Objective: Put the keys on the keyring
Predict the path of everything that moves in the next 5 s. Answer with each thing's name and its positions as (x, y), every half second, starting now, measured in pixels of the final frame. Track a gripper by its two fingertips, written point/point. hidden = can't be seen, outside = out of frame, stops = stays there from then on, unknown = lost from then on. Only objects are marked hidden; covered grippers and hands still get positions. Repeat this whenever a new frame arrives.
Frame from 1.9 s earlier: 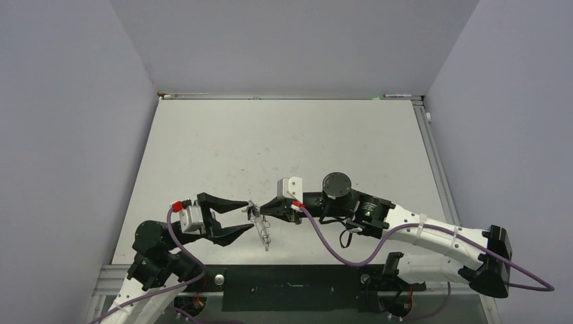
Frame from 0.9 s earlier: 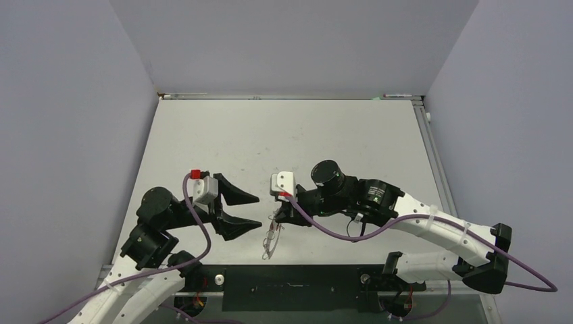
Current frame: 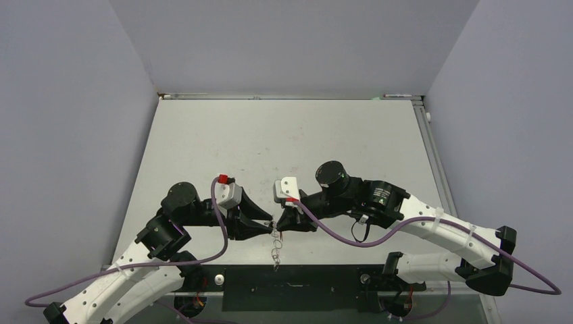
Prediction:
metal keyring disc with keys: (276, 242) (277, 242) (271, 242) (267, 242) (271, 241) (262, 242) (260, 242) stops
robot's left gripper: (273, 218)/(273, 229) (274, 221)/(274, 229) (274, 225)/(274, 227) (272, 224)/(272, 226) (268, 223)/(269, 225) (261, 225)/(261, 227) stops
robot's right gripper: (277, 229)/(277, 225) (274, 229)/(274, 226) (274, 230)/(274, 226) (272, 229)/(272, 226) (271, 227)/(271, 209) (272, 221)/(272, 211) (268, 229)/(267, 220) (262, 229)/(262, 225) (262, 231)/(262, 227) (262, 234)/(262, 225) (260, 233)/(260, 223)

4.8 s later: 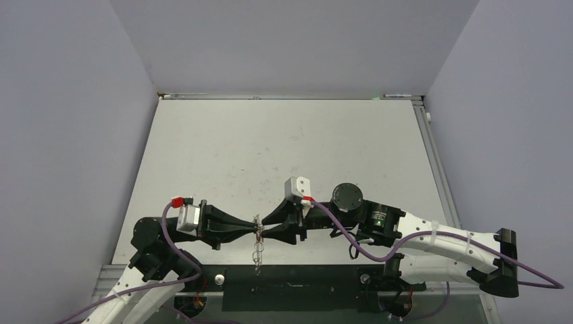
metal keyring disc with keys: (258, 243) (255, 243) (251, 242) (252, 239) (260, 232) (264, 229) (265, 233) (266, 236) (267, 238) (267, 241) (263, 244)
robot's left gripper: (257, 225)/(257, 227) (257, 225)/(257, 228) (256, 225)/(256, 228) (256, 224)/(256, 226) (251, 201)/(255, 233) (259, 206)/(263, 229) (266, 216)/(267, 227) (270, 218)/(270, 227) (271, 224)/(272, 230) (273, 227)/(273, 232) (266, 231)/(265, 233)
robot's right gripper: (261, 234)/(261, 223) (257, 235)/(257, 227) (256, 234)/(256, 227) (255, 231)/(255, 227) (266, 225)/(266, 222) (276, 221)/(277, 218) (278, 229)/(278, 226) (277, 233)/(277, 229) (275, 235)/(275, 231) (274, 235)/(274, 231) (267, 236)/(268, 228)

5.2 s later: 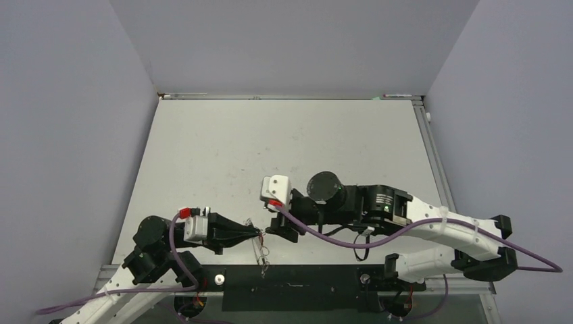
metal keyring disc with keys: (257, 246) (258, 245) (254, 242) (248, 242) (245, 242) (245, 242) (253, 241) (258, 242) (263, 242) (267, 242) (261, 241)
robot's left gripper: (260, 230)/(260, 233) (250, 231)/(250, 234) (247, 225)/(247, 228) (246, 222)/(246, 225) (245, 223)/(245, 225) (245, 222)/(246, 225) (247, 215)/(248, 230) (246, 209)/(250, 231) (257, 210)/(259, 225) (264, 217)/(265, 227) (270, 223)/(270, 231)
robot's right gripper: (266, 230)/(268, 211) (264, 234)/(266, 216) (249, 239)/(250, 223) (248, 233)/(248, 224) (246, 232)/(246, 227) (246, 231)/(246, 227) (253, 231)/(253, 228) (260, 229)/(260, 225) (273, 229)/(273, 225) stops

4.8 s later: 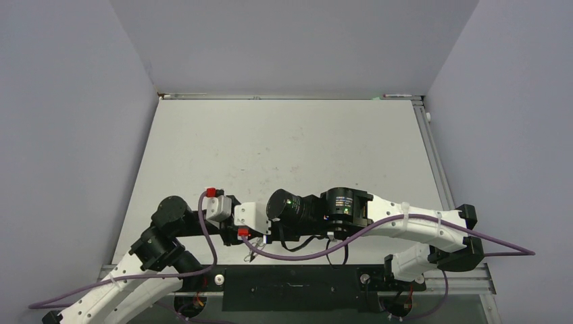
metal keyring disc with keys: (261, 241) (262, 243) (266, 244) (271, 244) (264, 245) (263, 241) (258, 248) (256, 251) stops
robot's left gripper: (268, 221)/(268, 231) (271, 226)/(271, 231) (271, 222)/(271, 233) (269, 228)/(269, 230) (263, 227)/(263, 230) (259, 225)/(259, 227) (253, 232)/(253, 235) stops
robot's right gripper: (273, 230)/(273, 226) (273, 232)/(273, 228) (274, 232)/(274, 228) (271, 232)/(271, 228) (265, 233)/(265, 223) (276, 234)/(277, 216) (262, 234)/(263, 222) (255, 233)/(256, 227) (255, 236)/(255, 229) (257, 241)/(257, 231) (256, 242)/(255, 234)

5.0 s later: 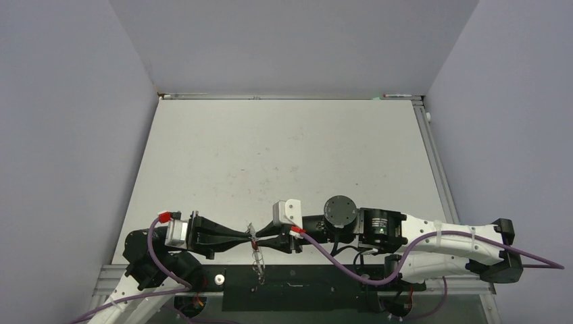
metal keyring disc with keys: (256, 251) (255, 251) (255, 251) (254, 253) (251, 254) (248, 252) (259, 254) (257, 295) stops
robot's left gripper: (251, 235)/(251, 238) (251, 235)/(251, 238) (251, 235)/(251, 238) (251, 235)/(250, 238) (250, 235)/(250, 238) (250, 235)/(249, 238) (249, 230)/(249, 240) (243, 210)/(247, 235) (223, 188)/(239, 203) (209, 183)/(228, 195) (209, 183)/(228, 195)
robot's right gripper: (255, 242)/(255, 234) (255, 240)/(255, 236) (256, 243)/(256, 238) (255, 246)/(256, 234) (253, 243)/(253, 232) (251, 240)/(251, 235) (251, 238)/(251, 234) (261, 224)/(261, 221) (261, 264)/(267, 250) (247, 291)/(259, 274) (252, 291)/(266, 272)

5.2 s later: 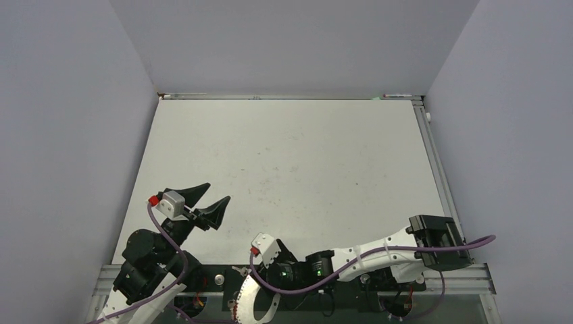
metal keyring disc with keys: (257, 299) (263, 286) (268, 273) (276, 249) (283, 231) (286, 220) stops
robot's right gripper: (260, 282)/(274, 263) (269, 280)/(277, 270) (272, 271)/(275, 267) (289, 233)/(293, 230) (286, 205)/(295, 195) (271, 217)/(279, 206) (271, 228)/(275, 221) (269, 223)/(272, 216) stops

